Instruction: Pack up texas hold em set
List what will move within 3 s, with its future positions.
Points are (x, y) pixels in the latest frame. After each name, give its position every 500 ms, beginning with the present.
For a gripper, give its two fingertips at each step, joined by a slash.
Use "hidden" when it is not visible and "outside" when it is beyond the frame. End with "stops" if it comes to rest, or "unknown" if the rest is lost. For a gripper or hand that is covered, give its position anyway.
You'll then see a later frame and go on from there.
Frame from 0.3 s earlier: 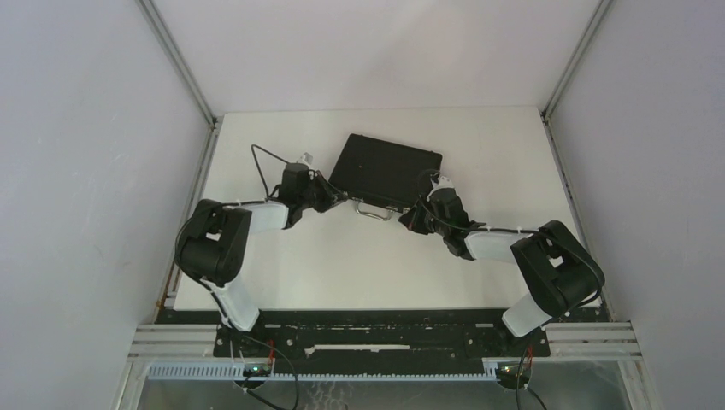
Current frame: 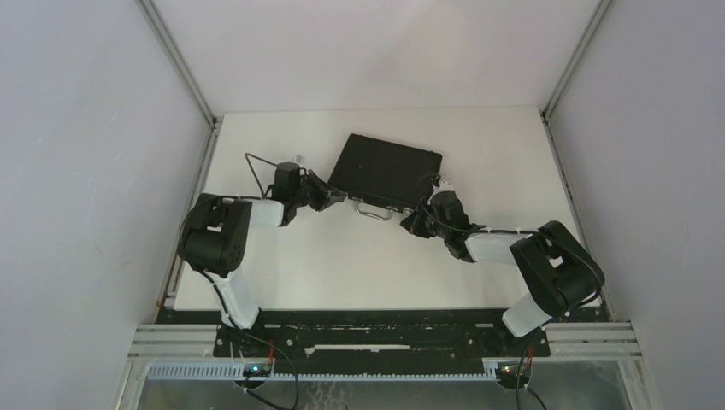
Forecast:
black poker case: (384, 174) (384, 174) (384, 174) (384, 174) (384, 174) (388, 174) (399, 173)
robot's left gripper: (344, 195)/(344, 195) (341, 198)/(341, 198) (328, 211)/(328, 211) (314, 205)/(335, 195) (291, 214)/(313, 204) (291, 223)/(314, 213) (295, 224)/(317, 215)
robot's right gripper: (402, 222)/(402, 222) (402, 223)/(402, 223) (400, 220)/(400, 220) (392, 218)/(402, 217) (377, 207)/(377, 207) (390, 211)/(390, 211) (419, 209)/(419, 209)

